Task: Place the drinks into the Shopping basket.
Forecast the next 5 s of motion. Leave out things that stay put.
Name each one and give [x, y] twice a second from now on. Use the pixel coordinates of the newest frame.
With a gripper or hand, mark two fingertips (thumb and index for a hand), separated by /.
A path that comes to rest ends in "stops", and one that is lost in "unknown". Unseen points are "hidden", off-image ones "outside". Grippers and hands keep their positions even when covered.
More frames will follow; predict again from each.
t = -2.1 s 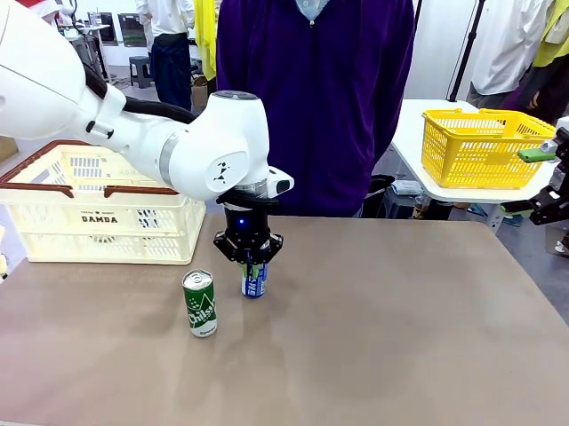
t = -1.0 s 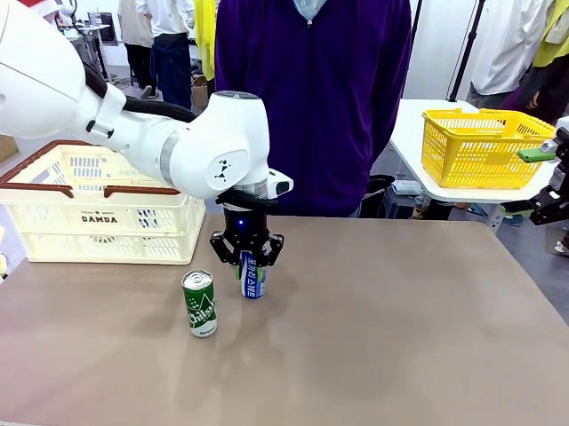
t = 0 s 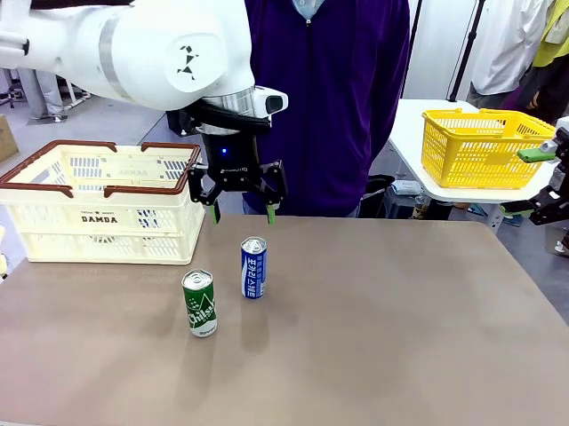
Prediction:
blue drink can: [254, 268] [254, 268] [254, 268] [254, 268] [254, 268] [254, 268] [254, 268] [254, 268] [254, 255] [236, 206] [200, 145]
robot's left gripper: [271, 221]/[221, 220] [272, 223]/[223, 221] [272, 215]/[229, 213] [272, 237]/[230, 235] [275, 263]/[233, 259] [274, 268]/[234, 264] [268, 270]/[239, 267] [265, 270]/[242, 267] [265, 266]/[242, 263] [261, 232]/[236, 229] [209, 133]/[181, 133]

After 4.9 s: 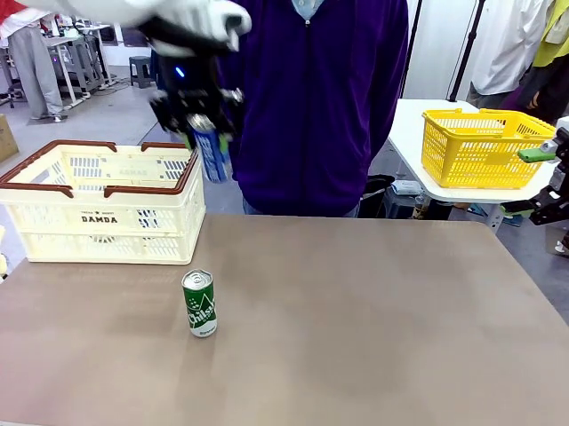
blue drink can: [211, 149] [156, 130] [136, 138] [151, 164] [154, 169] [156, 175] [159, 183] [164, 200] [166, 206] stops
robot's left gripper: [225, 154]/[197, 152] [152, 107]/[124, 112] [147, 137]/[123, 142] [162, 163]/[140, 167] [164, 165]/[142, 169] [170, 181]/[149, 184] [169, 187]/[149, 189] [174, 185]/[146, 188] [177, 180]/[143, 184] [155, 134]/[116, 144] [76, 179]/[52, 197]

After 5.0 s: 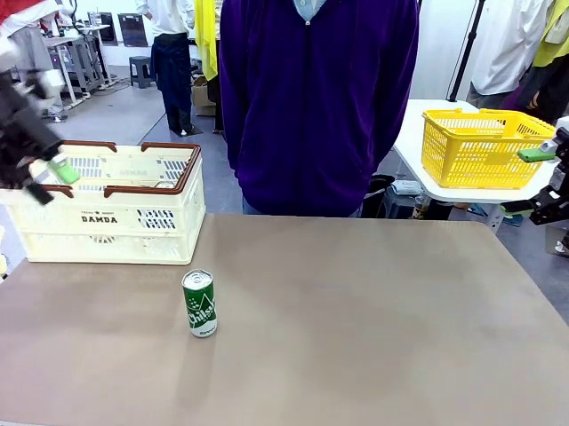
hand on the left: outside outside outside outside outside outside [276, 214]/[276, 221] [274, 213]/[273, 220] [266, 211]/[266, 218] [254, 209]/[254, 215] outside
robot's left gripper: [76, 179]/[52, 197] [35, 175]/[37, 208] [50, 184]/[46, 211] [49, 185]/[44, 213] [91, 202]/[66, 222] [169, 261]/[119, 258] [174, 263]/[123, 261] [204, 277]/[151, 276] [212, 282]/[165, 280] [225, 296]/[181, 294] [226, 297]/[182, 295]

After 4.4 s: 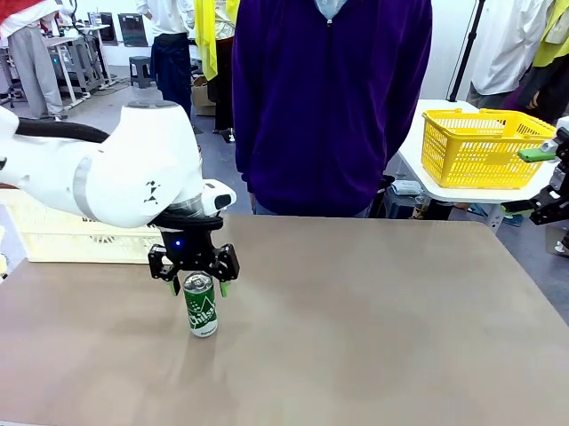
green soda can: [200, 304] [200, 303] [200, 303] [188, 291] [128, 231] [113, 182] [127, 140] [137, 130] [140, 155] [142, 165] [146, 183]
hand on the left: [254, 209]/[254, 215] outside outside outside [232, 211]/[234, 217] [234, 211]/[235, 218] [237, 211]/[238, 218] stops
robot's left gripper: [224, 292]/[179, 290] [226, 298]/[182, 296] [219, 300]/[182, 296] [215, 296]/[188, 293] [165, 231]/[129, 223] [144, 223]/[106, 214] [120, 122]/[88, 121] [157, 128]/[134, 129] [151, 152]/[129, 152] [153, 158]/[130, 158] [162, 189]/[141, 188]

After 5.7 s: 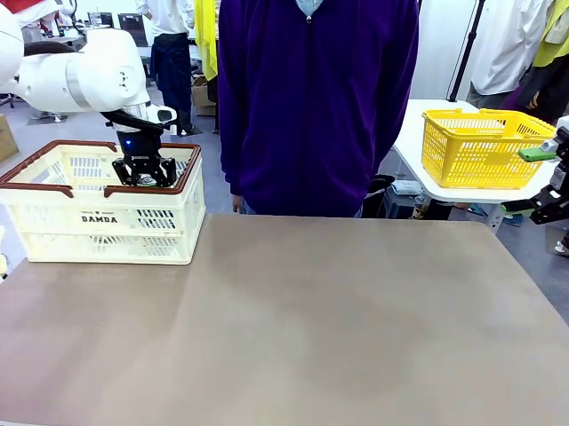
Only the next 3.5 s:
green soda can: [151, 209] [145, 235] [142, 246] stops
hand on the left: [240, 209]/[237, 216] [241, 208]/[238, 214] [241, 204]/[239, 210] [239, 202]/[238, 207] [235, 206]/[233, 211] [230, 211]/[224, 220] [225, 213]/[219, 222] [220, 214]/[214, 224]
robot's left gripper: [163, 201]/[143, 200] [168, 197]/[137, 195] [162, 178]/[129, 176] [100, 194]/[71, 189] outside outside outside outside

